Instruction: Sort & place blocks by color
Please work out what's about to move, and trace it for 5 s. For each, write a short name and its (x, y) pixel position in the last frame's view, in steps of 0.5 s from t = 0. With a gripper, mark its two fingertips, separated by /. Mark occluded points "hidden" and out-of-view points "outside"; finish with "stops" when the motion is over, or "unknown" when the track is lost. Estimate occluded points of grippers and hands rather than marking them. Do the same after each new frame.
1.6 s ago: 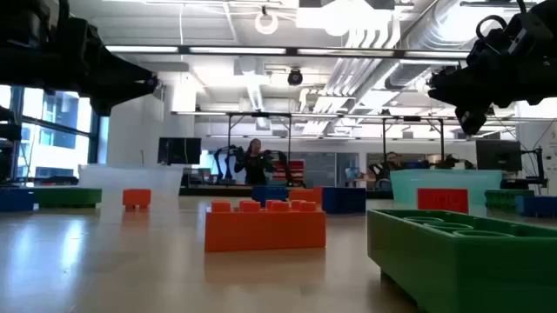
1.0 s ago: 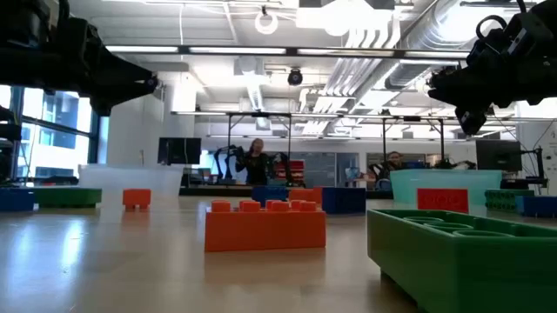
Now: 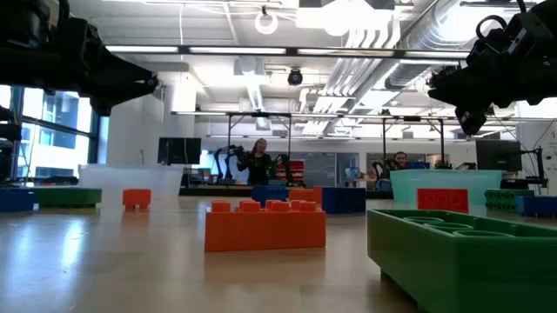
robot's right gripper: (431, 89)/(428, 95) (431, 89)/(428, 95) (431, 89)/(428, 95) (431, 89)/(428, 95) (431, 89)/(428, 95) (427, 93)/(425, 99) (422, 98)/(421, 104) (422, 56)/(421, 62) (427, 25)/(425, 31) (412, 26)/(413, 42) (396, 8)/(399, 27)

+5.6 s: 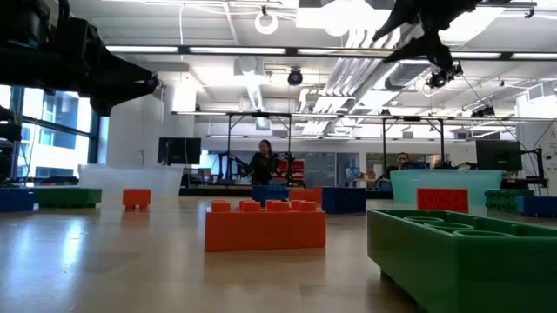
red block: (442, 201) (442, 201) (442, 201) (442, 201) (442, 201) (443, 202) (426, 184) (389, 136) (387, 109) (413, 124) (419, 148)
robot's left gripper: (154, 89)/(152, 77) (154, 89)/(152, 77) (154, 86)/(152, 71) (154, 77)/(152, 58) stops
robot's right gripper: (372, 45)/(382, 64) (394, 83)/(406, 100) (403, 99)/(412, 110) (421, 145)/(426, 150) (436, 190)/(439, 188) (444, 214)/(448, 209) (440, 203)/(445, 201) (369, 133)/(377, 134) (385, 111)/(393, 109) (414, 129)/(421, 126) (417, 159)/(423, 156)

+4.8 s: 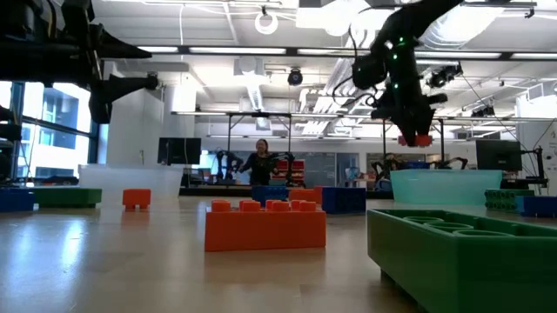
red block: (415, 141) (425, 160) (429, 168) (431, 176) (433, 189) (433, 195) stops
robot's left gripper: (154, 81)/(153, 57) (154, 81)/(153, 58) (154, 82)/(153, 59) (154, 82)/(153, 59) (154, 81)/(153, 57) (149, 27)/(143, 2) (148, 13)/outside (137, 5)/outside (127, 37)/(108, 15) (96, 54)/(62, 28) (54, 107)/(3, 84)
robot's right gripper: (413, 148)/(421, 145) (425, 168)/(431, 165) (432, 179)/(440, 176) (430, 180)/(438, 177) (429, 180)/(439, 176) (420, 158)/(433, 154) (409, 134)/(424, 132) (406, 133)/(422, 131) (402, 131)/(417, 129) stops

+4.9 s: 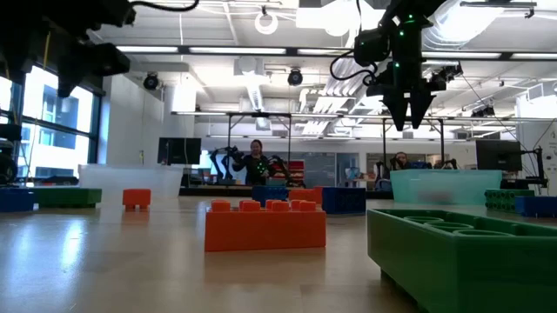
blue block: (10, 200) (10, 200) (10, 200) (10, 200) (10, 200) (11, 200) (14, 200) (24, 183) (73, 144) (133, 125) (140, 138)
robot's left gripper: (57, 100)/(8, 76) (48, 133)/outside (47, 167)/outside (22, 181)/outside (37, 190)/outside (18, 206)/outside (26, 210)/outside (33, 197)/(8, 196) (106, 138)/(93, 135) (144, 123)/(142, 123) (150, 133)/(152, 135)
robot's right gripper: (400, 131)/(415, 129) (395, 131)/(410, 129) (395, 131)/(409, 129) (395, 131)/(408, 130) (391, 131)/(405, 130) (390, 131)/(404, 130) (390, 131)/(404, 130) (388, 130)/(402, 130) (377, 126)/(391, 127) (367, 117)/(383, 121) (365, 106)/(385, 112)

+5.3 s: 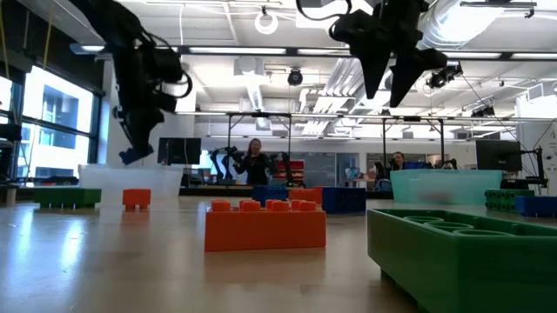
blue block: (136, 154) (138, 166) (139, 187) stops
green block: (509, 200) (509, 200) (509, 200) (509, 200) (509, 200) (509, 200) (510, 200) (511, 199) (478, 175) (402, 121) (351, 63)
robot's left gripper: (140, 156)/(142, 157) (143, 165)/(147, 168) (142, 165)/(147, 168) (152, 146)/(160, 147) (165, 134)/(171, 133) (172, 105)/(179, 101) (171, 97)/(178, 93) (171, 97)/(179, 92) (171, 97)/(179, 92) (170, 98)/(179, 93) (196, 85)/(201, 71)
robot's right gripper: (371, 102)/(392, 108) (390, 103)/(412, 107) (430, 100)/(454, 99) (460, 108)/(483, 101) (505, 140)/(535, 134) (497, 181)/(529, 179) (491, 193)/(522, 192) (514, 212)/(536, 211) (474, 189)/(483, 189) (388, 123)/(395, 126) (336, 67)/(340, 74)

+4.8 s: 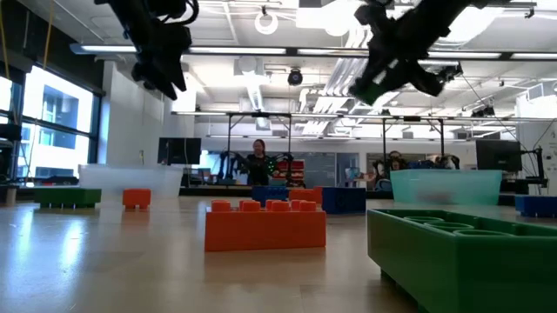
green block: (366, 91) (327, 20) hidden hidden hidden hidden hidden hidden hidden hidden (152, 30)
robot's left gripper: (177, 99)/(185, 90) (227, 44)/(225, 21) outside outside outside outside outside outside outside (240, 3)/outside (163, 30)/(162, 22)
robot's right gripper: (356, 94)/(361, 99) (314, 17)/(317, 26) outside outside outside outside outside outside outside outside/(257, 7) (270, 28)/(281, 48)

